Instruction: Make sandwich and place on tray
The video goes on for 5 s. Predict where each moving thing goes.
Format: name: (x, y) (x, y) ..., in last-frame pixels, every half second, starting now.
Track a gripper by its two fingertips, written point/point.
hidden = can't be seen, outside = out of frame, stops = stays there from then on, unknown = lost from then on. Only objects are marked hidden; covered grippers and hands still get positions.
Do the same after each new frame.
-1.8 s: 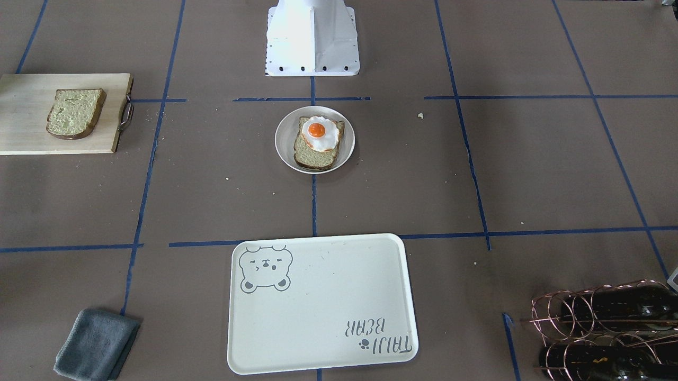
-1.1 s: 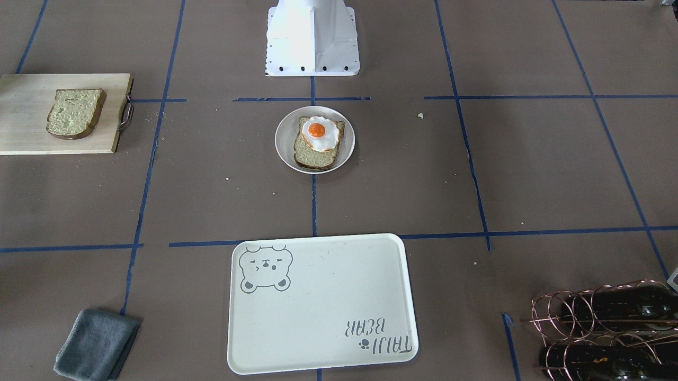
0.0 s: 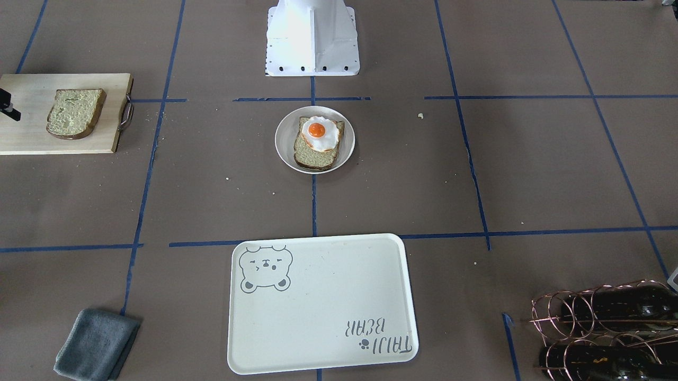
bread slice: (76, 113) (76, 113) (76, 113) (76, 113) (76, 113) (76, 113) (76, 113) (83, 113) (117, 109) (152, 105) (259, 113)
robot's right gripper: (16, 119)/outside (57, 114)/(23, 121) (64, 115)/(38, 118) (60, 112)/(38, 114) (63, 113)/(42, 115) (64, 113)/(46, 114) (64, 113)/(49, 114) (59, 114)/(56, 114) (72, 104)/(69, 105) (127, 103)/(125, 104) (245, 117)/(243, 118)

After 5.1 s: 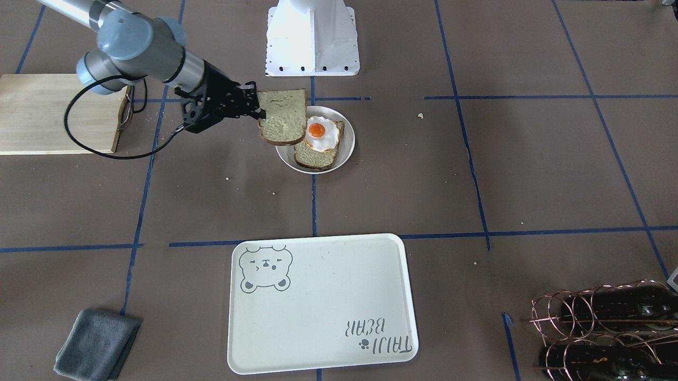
bread slice: (283, 115) (303, 124) (322, 133) stops
robot's left gripper: outside outside outside outside outside outside (638, 142)/(604, 125) (477, 142)/(450, 129) (372, 131)/(355, 126) (358, 134)/(344, 132) (350, 142)/(343, 141)
robot's right gripper: (265, 117)/(263, 118) (300, 127)/(298, 127) (304, 131)/(302, 132) (303, 132)/(301, 132) (301, 133)/(299, 133) (303, 134)/(294, 135) (293, 139)/(263, 142) (246, 134)/(212, 137) (206, 135)/(171, 141) (198, 137)/(162, 142) (197, 138)/(161, 143)

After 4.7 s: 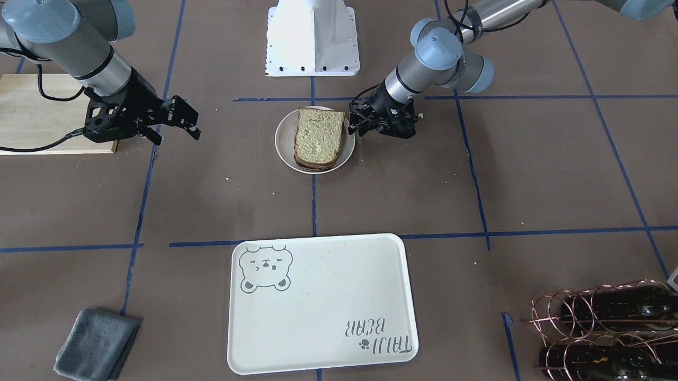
bread slice: (319, 137) (319, 137) (317, 143) (311, 164) (306, 197) (302, 256) (302, 281) stops
round white plate: (315, 140) (315, 140) (313, 146) (308, 168) (304, 202) (300, 261) (299, 285) stops
bread slice: (318, 144) (318, 144) (316, 150) (312, 171) (308, 185) hidden hidden hidden hidden hidden hidden
robot's left gripper: (356, 136)/(345, 134) (349, 143)/(342, 142) (346, 145)/(340, 144) (339, 149)/(337, 149) (334, 191)/(332, 192) (326, 249)/(324, 250) (330, 259)/(326, 262) (346, 254)/(329, 265) (393, 202)/(375, 206) (494, 167)/(472, 163) (642, 142)/(615, 134)
robot's right gripper: (197, 137)/(162, 143) (196, 138)/(160, 143) (193, 139)/(158, 143) (191, 137)/(156, 142) (172, 125)/(136, 130) (160, 120)/(124, 124) (158, 119)/(123, 124) (158, 119)/(123, 124) (125, 124)/(89, 127) (20, 130)/outside outside

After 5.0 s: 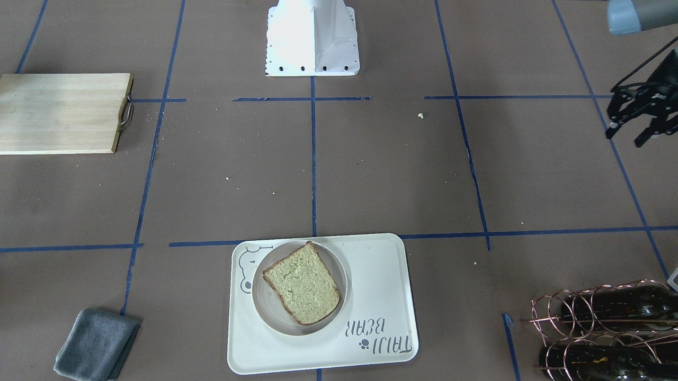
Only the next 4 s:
robot's left gripper: (633, 145)/(606, 138) outside outside outside outside outside outside stops

